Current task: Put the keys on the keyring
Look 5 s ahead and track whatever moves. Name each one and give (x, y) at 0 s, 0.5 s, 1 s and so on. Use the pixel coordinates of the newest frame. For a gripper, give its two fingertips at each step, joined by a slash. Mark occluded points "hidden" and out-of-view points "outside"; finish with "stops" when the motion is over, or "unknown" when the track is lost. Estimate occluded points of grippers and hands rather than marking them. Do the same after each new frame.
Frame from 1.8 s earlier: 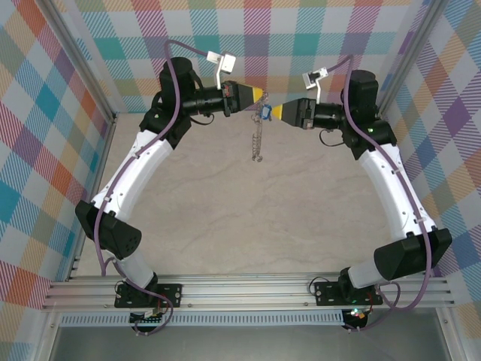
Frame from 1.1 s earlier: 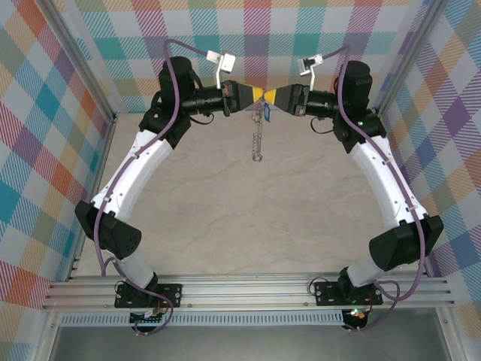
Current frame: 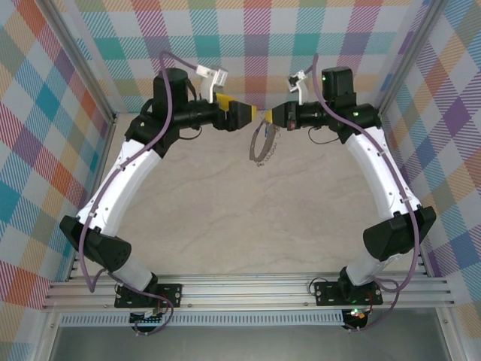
metal keyring holder plate: (264, 140) (250, 147) (252, 148) (253, 148) (255, 149) (255, 149) (255, 150) (253, 147) stops
key with blue tag: (268, 129) (263, 138) (263, 137) (263, 137) (262, 137) (262, 137) (262, 137) (261, 134) (260, 132) stops
robot's left gripper: (237, 101)/(255, 110) (214, 104)/(240, 108) (216, 99)/(242, 107) (219, 92)/(245, 102) (224, 98)/(248, 109) (229, 101)/(251, 114) (228, 101)/(250, 115) (231, 100)/(252, 113) (235, 107)/(246, 114) (245, 111)/(251, 116) (249, 113)/(252, 116)
robot's right gripper: (266, 117)/(266, 117) (261, 124)/(261, 124) (262, 124)/(262, 124) (261, 122)/(261, 122) (261, 124)/(261, 124) (261, 125)/(261, 125) (261, 127)/(261, 127) (261, 117)/(261, 117) (259, 122)/(259, 122) (258, 121)/(258, 121) (257, 118)/(257, 118)

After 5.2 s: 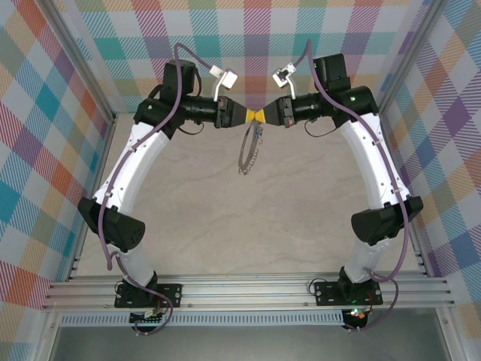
metal keyring holder plate: (250, 146) (253, 144) (252, 142) (262, 133) (257, 125) (254, 123) (252, 123) (256, 123) (250, 120) (254, 116) (255, 107)
key with blue tag: (257, 130) (256, 127) (258, 126) (263, 119) (259, 108) (260, 102) (256, 108) (254, 108) (253, 107) (259, 97) (260, 87)
robot's left gripper: (251, 113)/(253, 115) (253, 113)/(253, 113) (254, 112)/(254, 112) (256, 106)/(256, 106) (254, 93)/(255, 93) (254, 89)/(254, 89) (255, 90)/(255, 90) (255, 88)/(255, 88) (255, 88)/(255, 88) (256, 81)/(256, 81) (255, 69)/(255, 69)
robot's right gripper: (257, 117)/(257, 117) (256, 115)/(256, 115) (257, 113)/(257, 113) (269, 104)/(273, 104) (269, 104)/(273, 104) (264, 104)/(268, 104) (259, 106)/(260, 106) (259, 107)/(259, 107) (250, 110)/(252, 110) (274, 105)/(278, 105) (274, 74)/(277, 74)

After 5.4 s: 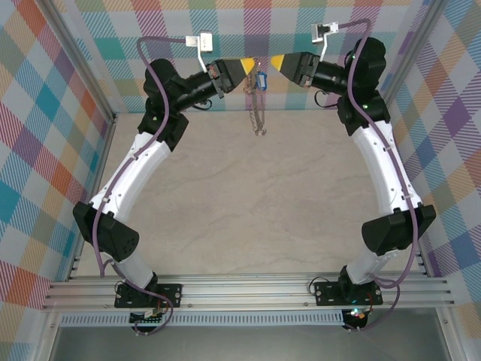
metal keyring holder plate: (256, 99) (256, 99) (256, 98) (251, 105) (252, 125) (261, 140) (257, 142) (255, 144) (257, 147) (253, 147) (264, 141)
key with blue tag: (261, 79) (260, 78) (259, 77) (259, 88) (265, 112) (271, 126) (269, 129) (267, 130) (266, 129) (268, 127) (269, 123)
robot's left gripper: (253, 61)/(253, 61) (253, 60)/(253, 60) (253, 59)/(253, 59) (251, 64)/(257, 66) (245, 85)/(257, 88) (246, 112)/(257, 115) (246, 114)/(257, 117) (254, 118)/(260, 120) (259, 116)/(262, 116) (261, 117)/(261, 117) (263, 112)/(263, 112)
robot's right gripper: (272, 61)/(273, 61) (260, 57)/(260, 58) (258, 60)/(258, 60) (258, 70)/(258, 70) (265, 100)/(265, 100) (269, 113)/(269, 113) (267, 118)/(267, 118) (264, 116)/(264, 116) (263, 116)/(263, 116) (263, 115)/(263, 115) (276, 110)/(278, 110)

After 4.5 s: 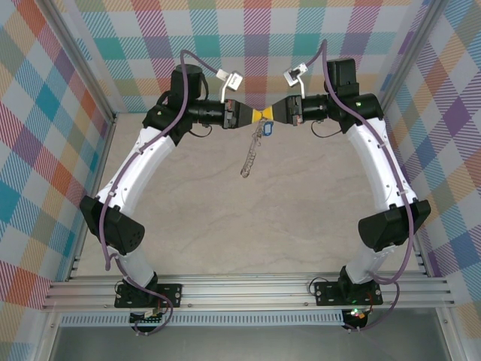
metal keyring holder plate: (253, 147) (264, 141) (267, 135) (266, 134) (265, 133) (263, 129) (262, 126) (265, 121) stops
key with blue tag: (268, 127) (269, 123) (271, 117) (267, 118) (264, 119) (265, 116) (266, 111) (267, 106) (268, 102) stops
robot's left gripper: (261, 117)/(261, 117) (263, 112)/(263, 112) (264, 106)/(264, 106) (264, 103)/(264, 103) (264, 103)/(264, 103) (265, 101)/(265, 101) (265, 97)/(265, 97) (266, 91)/(266, 91) (266, 86)/(266, 86) stops
robot's right gripper: (263, 115)/(263, 115) (276, 110)/(278, 110) (275, 112)/(277, 112) (272, 112)/(274, 113) (269, 114)/(269, 114) (264, 115)/(264, 115) (263, 117)/(265, 117) (283, 109)/(286, 109) (279, 86)/(282, 88) (272, 82)/(274, 84) (269, 83)/(270, 84)

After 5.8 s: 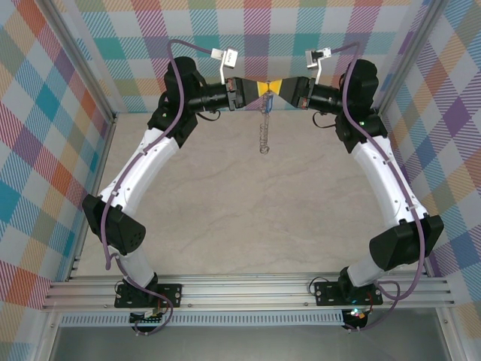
metal keyring holder plate: (265, 121) (263, 126) (267, 138) (264, 143) (263, 142) (261, 141) (261, 140) (262, 138) (262, 138) (259, 141) (263, 138)
key with blue tag: (268, 102) (267, 112) (272, 126) (270, 128) (268, 128) (266, 127) (265, 125) stops
robot's left gripper: (268, 87)/(268, 87) (261, 86)/(267, 90) (259, 102)/(263, 106) (261, 107)/(265, 111) (263, 105)/(265, 109) (264, 105)/(266, 108) (262, 101)/(266, 105) (263, 100)/(266, 103) (264, 102)/(265, 104) (264, 105)/(265, 107) (265, 106)/(265, 106)
robot's right gripper: (270, 87)/(270, 87) (273, 93)/(273, 93) (276, 110)/(276, 110) (274, 110)/(274, 110) (271, 109)/(271, 109) (269, 108)/(269, 108) (268, 108)/(268, 108) (268, 107)/(268, 107) stops

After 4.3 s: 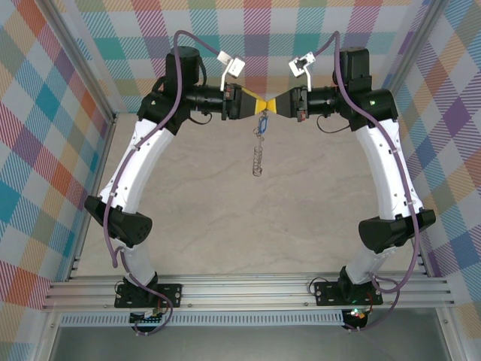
metal keyring holder plate: (259, 142) (259, 140) (268, 135) (267, 129) (267, 122) (267, 116) (266, 108) (261, 102) (266, 103) (266, 101) (265, 93)
key with blue tag: (263, 123) (265, 126) (267, 116) (267, 109) (266, 103) (266, 98) (265, 97) (260, 96) (268, 90) (274, 81) (272, 81)
robot's left gripper: (264, 103)/(266, 106) (264, 108)/(264, 108) (265, 100)/(265, 100) (267, 83)/(267, 83) (267, 77)/(267, 77) (270, 75)/(270, 75) (271, 73)/(271, 73) (271, 72)/(271, 72) (272, 72)/(272, 72) (271, 64)/(271, 64) (270, 58)/(270, 58)
robot's right gripper: (267, 105)/(267, 105) (267, 105)/(267, 105) (276, 100)/(281, 99) (284, 96)/(290, 96) (273, 97)/(277, 97) (267, 95)/(270, 94) (268, 96)/(268, 96) (259, 92)/(259, 92) (257, 99)/(260, 100) (288, 92)/(293, 89) (288, 73)/(291, 73)

